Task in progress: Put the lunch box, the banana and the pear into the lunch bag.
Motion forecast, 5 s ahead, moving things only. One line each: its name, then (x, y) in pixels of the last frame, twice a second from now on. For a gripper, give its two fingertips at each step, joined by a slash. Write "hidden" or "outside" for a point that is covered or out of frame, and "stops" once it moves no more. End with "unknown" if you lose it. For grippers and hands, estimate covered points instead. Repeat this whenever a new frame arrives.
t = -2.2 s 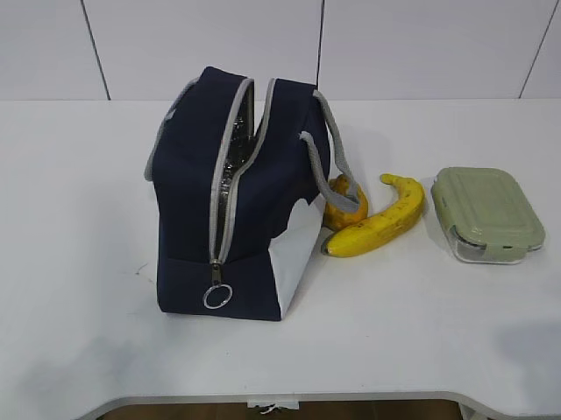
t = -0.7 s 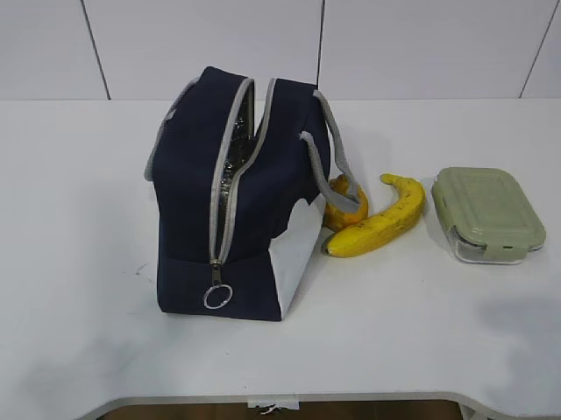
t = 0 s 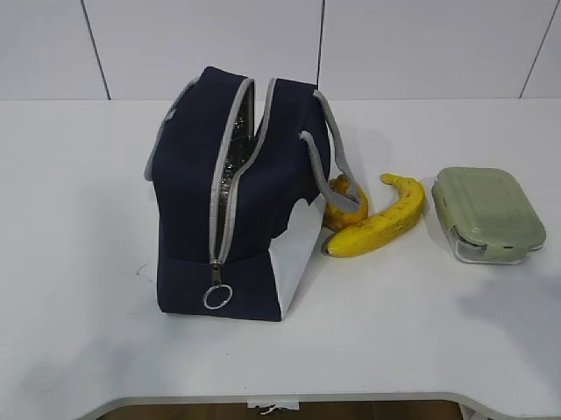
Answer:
robot's right gripper: outside outside outside outside outside (542, 181)/outside (525, 183)/(545, 209) (522, 185)/(541, 210) (506, 195)/(526, 218) (495, 197)/(512, 218) (500, 195)/(513, 213)

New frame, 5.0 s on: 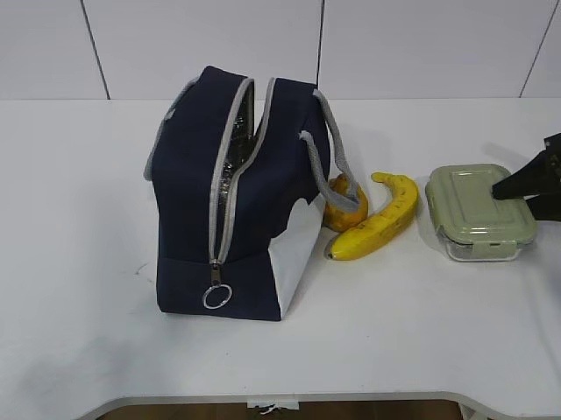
glass lunch box with green lid: (481, 212) (482, 208) (488, 186) (469, 127) (449, 68) (405, 54) (354, 53) (302, 53) (270, 65) (267, 101) (273, 154)
robot's left gripper: outside outside outside outside outside (22, 168)/(44, 151) (101, 121)/(121, 102) (173, 157)/(202, 144) (196, 144)/(196, 144) stops
robot's right gripper: (500, 195)/(513, 213) (501, 191)/(515, 210) (508, 170)/(522, 191) (529, 108)/(543, 133) (493, 36)/(504, 67) (404, 35)/(415, 67) (350, 12)/(361, 50) (317, 20)/(331, 56) (310, 41)/(325, 74) (293, 78)/(312, 104) (287, 116)/(307, 138)

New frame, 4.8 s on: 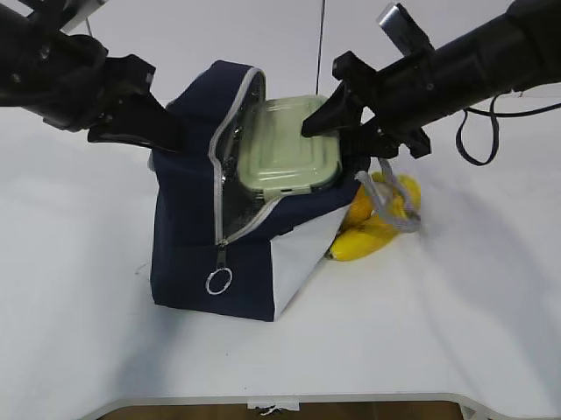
glass lunch box with green lid: (289, 149) (240, 166) (237, 189) (236, 201) (237, 206) stops
navy and white lunch bag: (243, 196) (236, 197) (234, 200) (233, 204) stops
robot's left gripper: (197, 144)/(197, 143) (197, 142)/(197, 142) (194, 157)/(195, 157) (197, 164)/(197, 164) (194, 168)/(195, 168) (191, 176)/(192, 176) (188, 180)/(189, 180) stops
robot's right gripper: (306, 132)/(328, 150) (245, 141)/(266, 161) (248, 178)/(268, 194) (245, 186)/(265, 204) (244, 179)/(276, 197) (280, 129)/(320, 139) (338, 88)/(380, 90) (407, 82)/(451, 87) (414, 141)/(457, 145) (390, 179)/(430, 186) (389, 194)/(428, 201)

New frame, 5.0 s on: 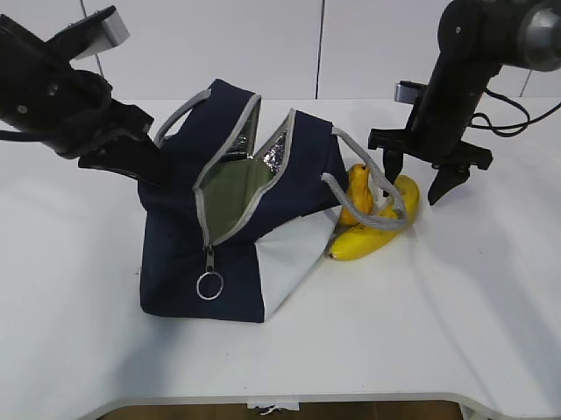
yellow banana: (384, 221) (387, 222) (403, 214) (424, 174) (431, 115) (455, 85) (381, 68) (289, 91) (262, 126) (261, 142) (266, 166)
navy and white lunch bag: (232, 206) (232, 206) (232, 206) (233, 206) (234, 206) (234, 206) (235, 205) (239, 203) stops
robot's left gripper: (184, 180)/(184, 180) (184, 180)/(184, 180) (184, 180)/(184, 180) (183, 182)/(184, 182) (183, 184)/(184, 184) (183, 187)/(184, 187) (190, 182)/(191, 182) (202, 168)/(202, 168) (213, 148)/(214, 148) (211, 134)/(211, 134) (204, 141)/(205, 140)
robot's right gripper: (388, 194)/(428, 201) (389, 200)/(428, 207) (401, 201)/(422, 204) (440, 133)/(463, 132) (401, 67)/(424, 72) (504, 45)/(530, 38) (347, 35)/(366, 46) (279, 69)/(291, 82) (259, 107)/(271, 118) (257, 119)/(270, 129) (266, 121)/(296, 136)

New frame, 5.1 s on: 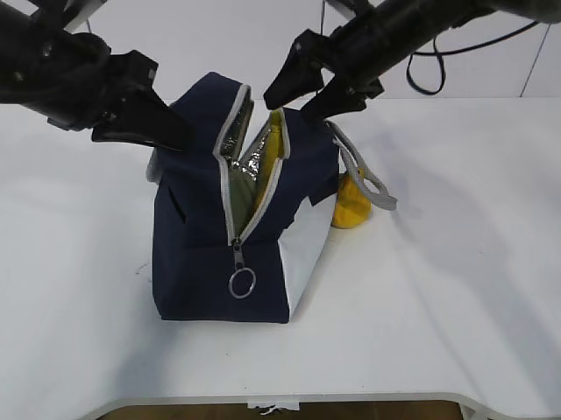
glass lunch box with green lid: (238, 217) (231, 219) (230, 219) (229, 219) (228, 220) (228, 220) (228, 220) (228, 220) (226, 220) stops
yellow pear: (350, 201) (348, 203) (348, 203) (347, 203) (346, 204) (348, 204) (348, 204) (350, 203) (351, 189) (349, 170) (335, 138)
navy and white lunch bag: (240, 200) (234, 200) (233, 200) (233, 201) (232, 201) (232, 201) (232, 201) (232, 201) (231, 200) (230, 199) (226, 198)
robot's left gripper: (200, 141)/(201, 141) (185, 145)/(185, 145) (181, 147)/(181, 147) (182, 150)/(182, 150) stops
robot's right gripper: (271, 106)/(302, 120) (367, 55)/(412, 57) (409, 141)/(453, 137) (346, 159)/(380, 167) (333, 183)/(365, 192) (334, 177)/(364, 184) (337, 179)/(367, 185) (341, 183)/(366, 188) (345, 173)/(363, 176) (347, 144)/(365, 147) (336, 122)/(354, 126)

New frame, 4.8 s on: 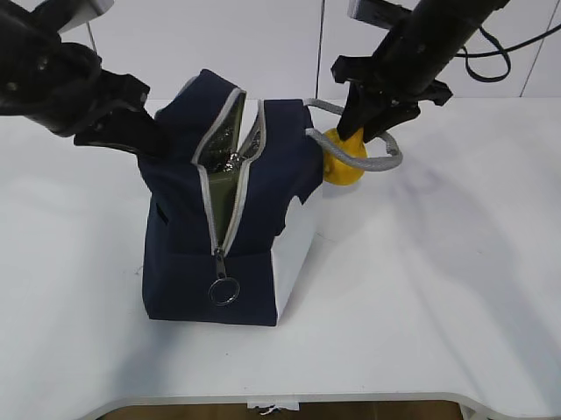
yellow pear: (343, 157) (326, 118) (318, 99) (310, 90) (308, 65) (280, 44) (227, 83) (258, 128) (236, 178) (233, 182) (233, 182)
robot's left gripper: (181, 152)/(181, 152) (181, 152)/(181, 152) (181, 152)/(181, 152) (180, 152)/(181, 152) (184, 145)/(185, 145) (186, 143)/(186, 143) stops
robot's right gripper: (342, 136)/(360, 139) (330, 97)/(348, 103) (327, 77)/(345, 84) (319, 69)/(337, 79) (321, 35)/(339, 47) (299, 13)/(316, 30) (245, 50)/(263, 65) (272, 109)/(290, 115) (245, 111)/(284, 124) (289, 99)/(331, 104) (288, 145)/(327, 149)

